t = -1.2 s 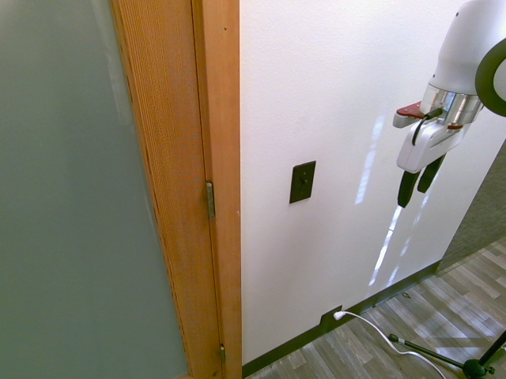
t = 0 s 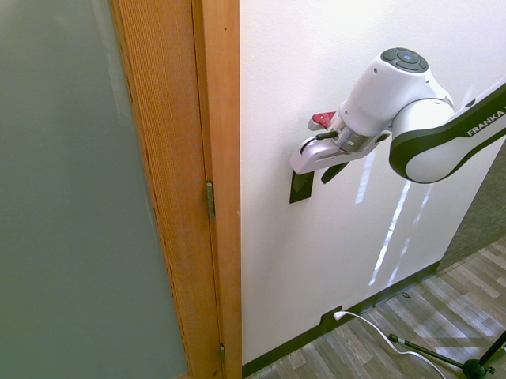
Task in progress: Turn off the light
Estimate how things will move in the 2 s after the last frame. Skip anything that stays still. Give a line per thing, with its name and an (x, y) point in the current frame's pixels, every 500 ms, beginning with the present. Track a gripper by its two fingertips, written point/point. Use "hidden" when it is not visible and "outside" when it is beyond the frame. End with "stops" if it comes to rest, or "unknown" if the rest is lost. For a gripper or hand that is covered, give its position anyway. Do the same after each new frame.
robot gripper: (297, 190)/(323, 182) (298, 188)/(318, 182) (301, 185)/(309, 182) (304, 187)/(306, 187) (306, 189)/(308, 189)

